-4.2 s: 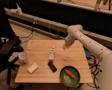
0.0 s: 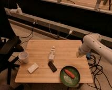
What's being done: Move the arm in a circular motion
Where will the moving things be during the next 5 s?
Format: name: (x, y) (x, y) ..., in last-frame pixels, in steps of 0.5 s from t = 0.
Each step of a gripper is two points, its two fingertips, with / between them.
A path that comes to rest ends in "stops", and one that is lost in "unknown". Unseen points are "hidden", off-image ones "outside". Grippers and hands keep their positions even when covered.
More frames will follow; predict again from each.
robot's right gripper: (77, 57)/(81, 57) (73, 60)/(73, 60) (68, 57)/(68, 57) (63, 50)/(63, 50) (61, 47)/(64, 46) (63, 49)/(66, 48) (67, 48)/(70, 47) (66, 49)/(70, 48) (67, 50)/(71, 49) (69, 51)/(72, 50) (71, 51)/(73, 50)

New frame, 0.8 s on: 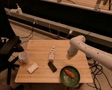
robot's right gripper: (69, 59)/(70, 59) (65, 53)/(65, 53) (62, 47)/(64, 46) (62, 49)/(65, 47) (64, 49)/(68, 48) (67, 49)/(70, 48) (68, 51)/(71, 49) (69, 51)/(72, 50) (71, 51)/(74, 50) (72, 49)/(72, 49) (74, 48)/(75, 48)

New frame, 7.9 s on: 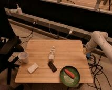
robot's right gripper: (85, 54)/(86, 54) (81, 56)/(81, 56) (70, 56)/(71, 56) (64, 51)/(64, 51) (63, 45)/(65, 45) (61, 45)/(65, 43) (60, 45)/(64, 43) (59, 47)/(64, 45) (59, 48)/(63, 46) (62, 48)/(66, 46) (63, 48)/(67, 46)

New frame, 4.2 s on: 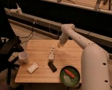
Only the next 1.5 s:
robot's right gripper: (59, 48)/(63, 46) (63, 48)/(67, 46) (63, 48)/(68, 46) (65, 48)/(70, 47)

